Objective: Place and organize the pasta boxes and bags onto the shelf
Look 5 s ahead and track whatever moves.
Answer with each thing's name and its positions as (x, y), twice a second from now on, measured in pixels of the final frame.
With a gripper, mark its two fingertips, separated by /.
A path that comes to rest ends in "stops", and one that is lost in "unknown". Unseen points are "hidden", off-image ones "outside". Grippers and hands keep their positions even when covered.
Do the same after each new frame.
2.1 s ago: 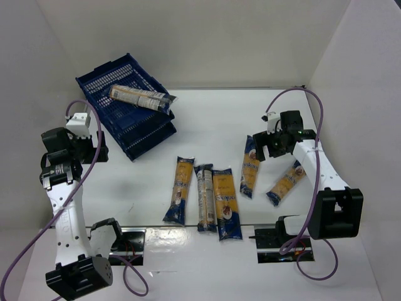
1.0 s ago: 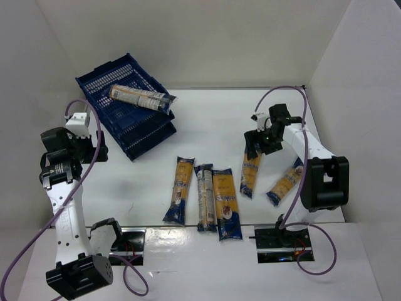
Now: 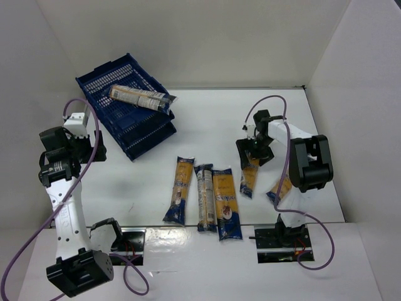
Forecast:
blue and yellow spaghetti bag: (251, 167) (248, 165) (255, 153) (259, 145) (260, 145) (260, 145) (260, 143) (262, 119) (248, 110) (233, 95) (208, 94)
robot's left gripper: (81, 150)/(105, 149) (80, 150)/(104, 149) (80, 150)/(104, 149) (80, 150)/(105, 149) (81, 150)/(105, 149) (80, 150)/(104, 149) (81, 150)/(105, 149) (80, 151)/(104, 150) (80, 143)/(106, 145) (90, 138)/(113, 141) (106, 133)/(123, 137)
robot's right gripper: (242, 168)/(259, 165) (248, 168)/(252, 167) (255, 155)/(261, 153) (252, 153)/(269, 146) (253, 155)/(271, 150) (257, 149)/(263, 147) (259, 146)/(266, 144) (259, 126)/(266, 124) (245, 114)/(252, 110) (228, 101)/(233, 98) (211, 90)/(214, 88)

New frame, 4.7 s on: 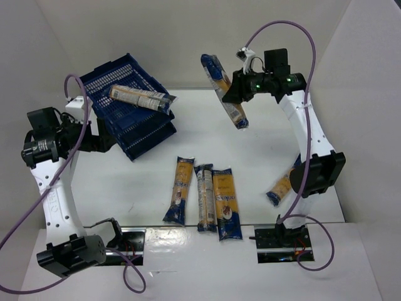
blue and yellow spaghetti bag: (224, 92) (198, 96) (180, 101) (177, 104) (176, 103) (176, 103) (176, 102) (177, 98) (177, 92) (175, 91) (174, 94)
robot's left gripper: (95, 137)/(116, 140) (111, 129)/(125, 133) (121, 112)/(125, 115) (120, 97)/(123, 102) (152, 91)/(158, 96) (157, 96)/(166, 95) (156, 75)/(163, 74) (159, 77)/(167, 76) (166, 73)/(173, 72) (170, 73)/(173, 73) (172, 76)/(174, 77)
robot's right gripper: (222, 99)/(227, 96) (205, 92)/(207, 90) (179, 112)/(178, 109) (177, 114)/(176, 112) (176, 113)/(176, 111) (176, 114)/(176, 112) (177, 113)/(176, 111) (176, 109)/(175, 106) (175, 104)/(174, 102) (174, 103)/(174, 100) (175, 102)/(175, 95)

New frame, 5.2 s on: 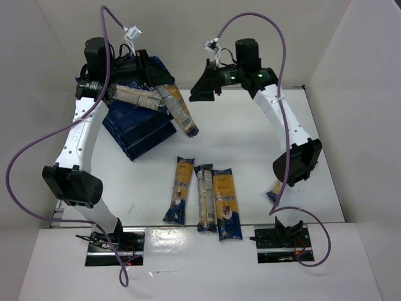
blue and yellow spaghetti bag: (173, 97) (158, 85) (132, 81) (111, 86) (108, 85) (108, 84) (103, 70) (91, 75) (102, 73) (107, 74) (112, 78)
robot's left gripper: (172, 77)/(174, 78) (156, 64)/(159, 66) (132, 57)/(136, 61) (105, 66)/(109, 67) (103, 67)/(105, 67) (104, 68)/(105, 66) (98, 47)/(102, 50) (90, 56)/(99, 63) (107, 57)/(116, 67) (118, 57)/(126, 69) (130, 73)/(138, 83)
robot's right gripper: (189, 99)/(191, 92) (235, 108)/(242, 106) (240, 113)/(249, 109) (241, 120)/(251, 116) (241, 123)/(251, 119) (241, 123)/(251, 119) (241, 125)/(250, 121) (241, 126)/(251, 122) (242, 128)/(252, 124) stops

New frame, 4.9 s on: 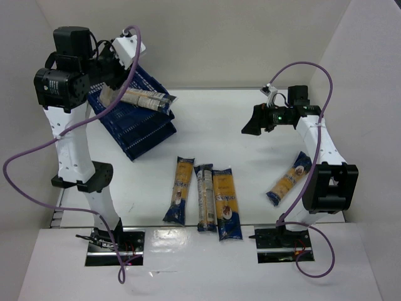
blue and yellow spaghetti bag: (112, 77) (112, 81) (107, 85) (106, 86) (107, 84) (109, 88) (108, 90) (107, 89) (114, 95) (108, 100) (108, 100)
robot's left gripper: (124, 64)/(132, 74) (112, 62)/(122, 70) (106, 70)/(112, 73) (100, 65)/(104, 66) (101, 66)/(104, 66) (104, 72)/(106, 70) (103, 77)/(104, 74) (96, 78)/(98, 74) (91, 80)/(98, 75) (88, 78)/(97, 74) (73, 56)/(94, 64)
robot's right gripper: (242, 131)/(252, 126) (241, 135)/(251, 131) (242, 136)/(251, 132) (241, 137)/(251, 134) (241, 138)/(251, 135) (241, 139)/(250, 135) (241, 139)/(250, 135) (241, 139)/(250, 135) (241, 140)/(250, 136) (241, 141)/(250, 137) (250, 138)/(264, 130)

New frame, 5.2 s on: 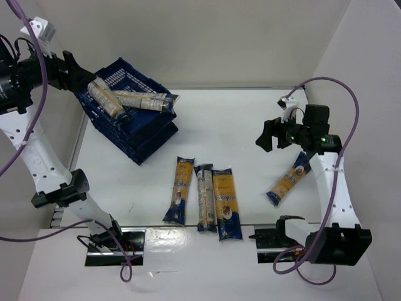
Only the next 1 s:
robot's left gripper: (73, 66)/(95, 75) (94, 137)/(116, 145) (96, 151)/(118, 154)
robot's right gripper: (256, 141)/(274, 134) (278, 145)/(300, 143) (287, 146)/(310, 147)

